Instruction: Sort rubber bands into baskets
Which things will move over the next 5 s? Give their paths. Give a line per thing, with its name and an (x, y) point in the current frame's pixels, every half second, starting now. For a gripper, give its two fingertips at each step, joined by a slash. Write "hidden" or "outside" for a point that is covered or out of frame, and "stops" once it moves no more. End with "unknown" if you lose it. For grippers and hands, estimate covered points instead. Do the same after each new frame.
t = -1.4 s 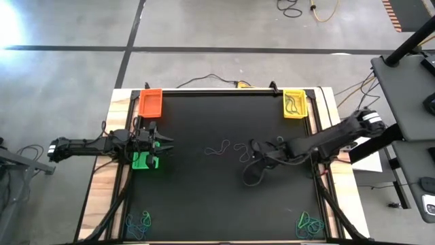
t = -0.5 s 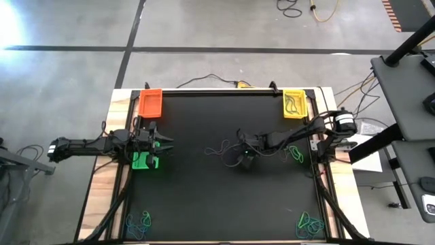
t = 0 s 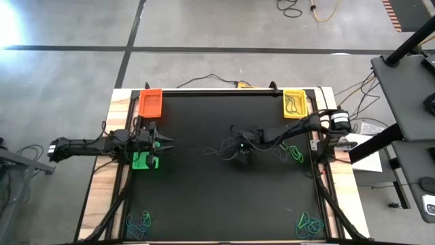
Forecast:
left gripper: (174, 140)/(174, 147) (174, 140)/(174, 147) (174, 140)/(174, 147) (175, 140)/(174, 146) (176, 139)/(175, 145) (181, 133)/(181, 140) (189, 124)/(191, 133) (194, 122)/(196, 129) (196, 125)/(198, 128) (196, 124)/(197, 125) (183, 129)/(183, 131)
right gripper: (235, 143)/(236, 145) (218, 136)/(218, 138) (201, 128)/(201, 130) (199, 130)/(199, 134) (207, 139)/(208, 146) (219, 150)/(221, 159) (233, 163)/(236, 173) (234, 171)/(239, 181) (230, 173)/(235, 182) stops

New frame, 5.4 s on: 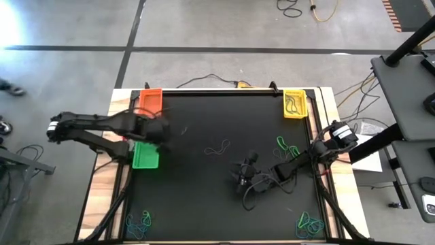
left gripper: (167, 140)/(167, 142) (153, 154)/(152, 156) (156, 153)/(156, 155) (160, 152)/(157, 159) (167, 147)/(164, 155) (185, 144)/(183, 153) (203, 145)/(201, 154) (212, 146)/(211, 154) (215, 148)/(214, 154) (214, 150)/(213, 152) (207, 150)/(206, 152)
right gripper: (230, 172)/(235, 182) (232, 181)/(238, 189) (231, 180)/(237, 189) (231, 180)/(236, 188) (233, 178)/(238, 187) (235, 176)/(239, 186) (237, 175)/(241, 185) stops

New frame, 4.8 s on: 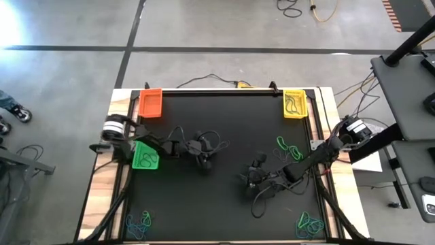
thin grey rubber band: (217, 148) hidden hidden hidden (191, 152) stops
left gripper: (211, 150)/(211, 152) (200, 151)/(199, 153) (188, 153)/(187, 155) (185, 155)/(184, 157) (187, 157)/(187, 159) (188, 156)/(188, 158) (188, 156)/(188, 158) (188, 156)/(187, 159) stops

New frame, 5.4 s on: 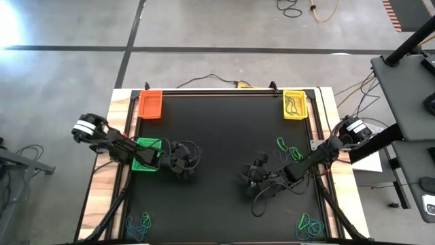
thin grey rubber band: (192, 154) (190, 156) hidden (150, 159) hidden hidden hidden hidden hidden hidden hidden
left gripper: (188, 158)/(188, 160) (181, 159)/(180, 161) (164, 151)/(163, 153) (151, 150)/(150, 152) (147, 154)/(147, 156) (151, 156)/(148, 161) (157, 157)/(153, 165) (165, 160)/(160, 168) (167, 161)/(163, 169) (174, 164)/(169, 172) (180, 167)/(175, 175)
right gripper: (239, 174)/(244, 184) (239, 174)/(244, 184) (239, 174)/(244, 184) (239, 174)/(244, 184) (239, 174)/(244, 184) (239, 173)/(244, 183) (239, 173)/(244, 182) (239, 173)/(244, 182) (241, 172)/(246, 182) (257, 166)/(261, 175) (272, 160)/(276, 169)

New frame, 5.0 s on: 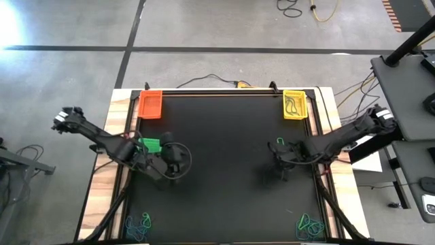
left gripper: (180, 167)/(175, 176) (183, 170)/(178, 178) (183, 170)/(178, 178) (183, 170)/(178, 178) (180, 168)/(176, 176) (177, 165)/(173, 173) (179, 166)/(175, 174) (181, 167)/(177, 175) (193, 165)/(189, 174) (205, 164)/(201, 172) (211, 162)/(207, 171)
right gripper: (273, 159)/(277, 169) (277, 158)/(279, 167) (276, 157)/(278, 162) (277, 158)/(277, 160) (270, 158)/(270, 160) (251, 159)/(252, 161) (232, 160)/(233, 162) (213, 162)/(214, 164) (222, 172)/(224, 177) (230, 182)/(234, 191) (231, 185)/(235, 194)

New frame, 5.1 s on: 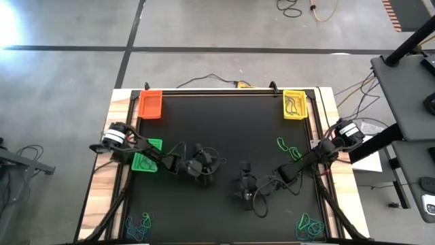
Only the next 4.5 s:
thin grey rubber band: (216, 162) (216, 162) (217, 161) hidden hidden hidden hidden (147, 163) stops
left gripper: (211, 162)/(208, 171) (216, 162)/(214, 169) (217, 163)/(216, 166) (213, 163)/(212, 165) (188, 156)/(187, 158) (161, 151)/(161, 153) (153, 156)/(152, 160) (161, 156)/(157, 164) stops

